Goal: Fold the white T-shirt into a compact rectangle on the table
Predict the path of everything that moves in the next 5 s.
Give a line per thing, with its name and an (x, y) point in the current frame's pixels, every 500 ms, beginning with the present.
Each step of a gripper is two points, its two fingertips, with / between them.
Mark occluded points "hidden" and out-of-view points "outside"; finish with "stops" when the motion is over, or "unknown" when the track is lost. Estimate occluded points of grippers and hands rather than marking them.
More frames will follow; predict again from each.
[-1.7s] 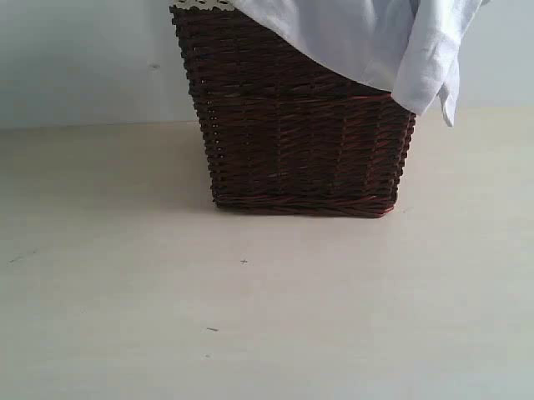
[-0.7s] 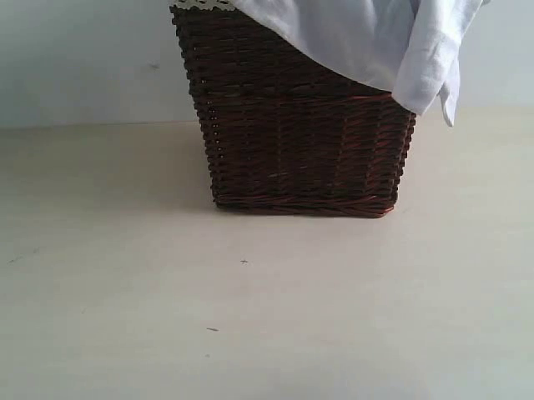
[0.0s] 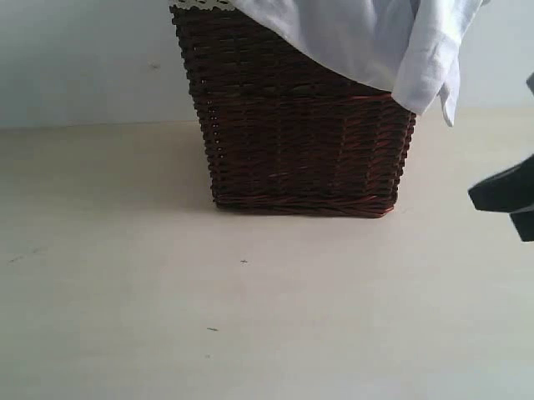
dark brown wicker basket: (302, 102) (302, 102) (302, 102) (314, 104) (343, 111) (360, 116) stops
robot's right gripper: (470, 197)/(472, 195) (448, 82)/(478, 70) (423, 38)/(440, 48) outside outside stops

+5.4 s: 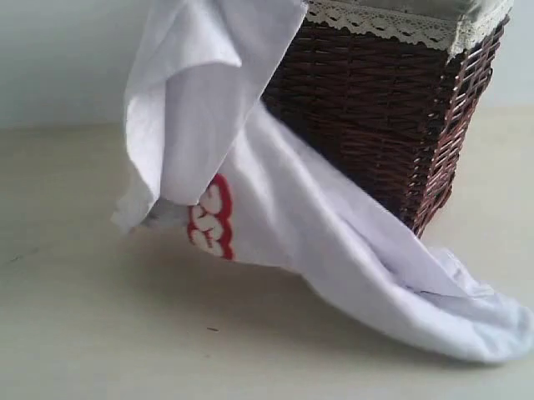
white T-shirt with red lettering: (275, 192) (235, 230) (197, 258) (189, 276) (208, 285) (227, 294) (236, 298) stops
dark brown wicker basket: (357, 115) (357, 115) (357, 115) (357, 115) (357, 115) (357, 115) (365, 111) (379, 105) (392, 101) (409, 96) (418, 94)
robot's right gripper: outside (72, 52)/(74, 50) outside (101, 147)/(109, 138) (122, 137)/(146, 95) (225, 123)/(232, 102) (358, 223)/(358, 221) (377, 155)/(377, 153) (388, 114)/(389, 112) (443, 80)/(443, 78) (475, 65)/(476, 63)

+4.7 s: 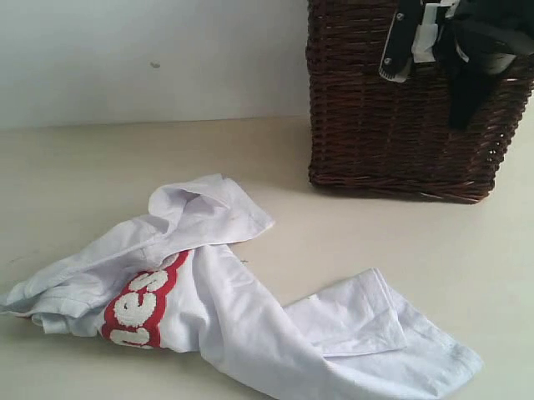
white T-shirt with red lettering: (236, 298) (236, 298) (236, 298) (236, 298) (246, 294) (279, 257) (253, 258) (253, 258) (253, 258) (253, 260) (254, 265)
robot's right gripper: (473, 73)/(473, 71) (458, 72)/(460, 70) (443, 317)/(414, 272) (398, 371)/(377, 332) (379, 315)/(378, 312) (380, 122)/(381, 120) (405, 172)/(420, 147) (357, 157)/(380, 120) (334, 263)/(342, 226) (337, 319)/(337, 319) (363, 272)/(366, 236)

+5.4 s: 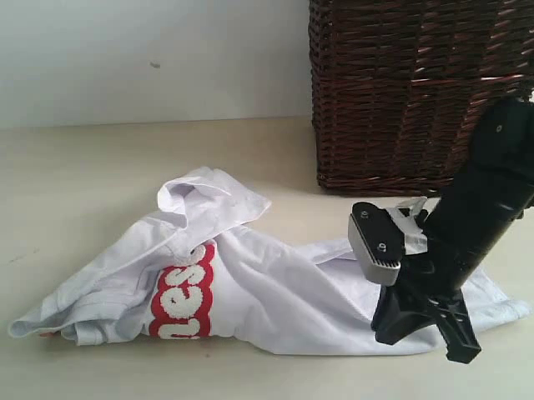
white T-shirt with red lettering: (260, 279) (260, 279) (260, 279) (260, 279) (260, 279) (263, 304) (275, 300) (284, 285) stops
robot's right gripper: (380, 344)/(376, 334) (364, 261)/(368, 226) (361, 254)/(366, 222) (360, 282)/(369, 251) (368, 238)/(368, 236) (378, 363)/(377, 360) (360, 171)/(361, 169) (381, 233)/(393, 214) (367, 195)/(394, 174) (368, 149)/(410, 120) (466, 297)/(447, 241)

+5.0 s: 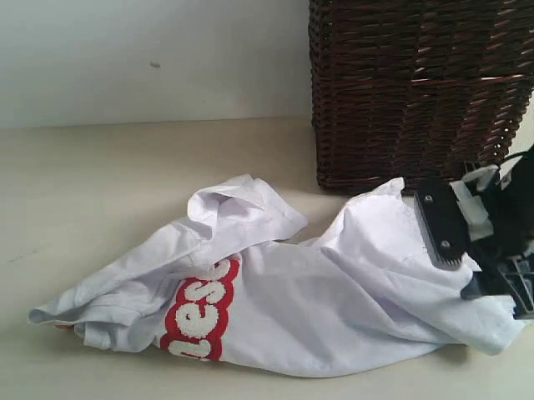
white T-shirt with red lettering: (287, 283) (287, 283) (294, 273) (291, 267) (287, 279) (298, 284) (300, 289) stops
robot's right gripper: (466, 297)/(447, 241) (460, 341)/(449, 303) (429, 261)/(430, 259) (415, 176)/(417, 175) (386, 247)/(386, 244) (418, 142)/(419, 141) (413, 243)/(443, 222) (466, 177)/(509, 150) (495, 357)/(495, 316) (520, 379)/(526, 342) (483, 379)/(483, 377)

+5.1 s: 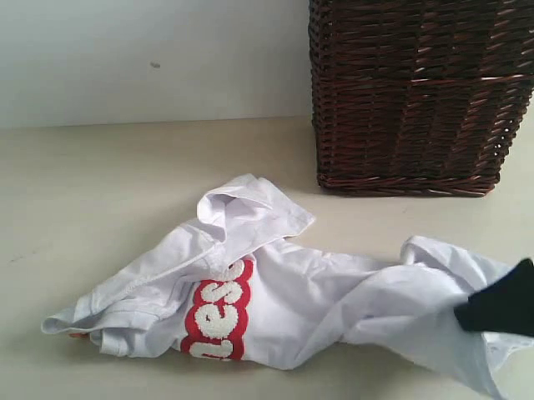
white T-shirt with red lettering: (299, 291) (305, 289) (317, 303) (317, 303) (326, 295) (342, 282) (350, 278) (355, 277) stops
robot's right gripper: (460, 323)/(460, 321) (493, 308)/(494, 307) outside outside (509, 306)/outside (529, 218)/(531, 217) (531, 198)/outside outside outside outside outside

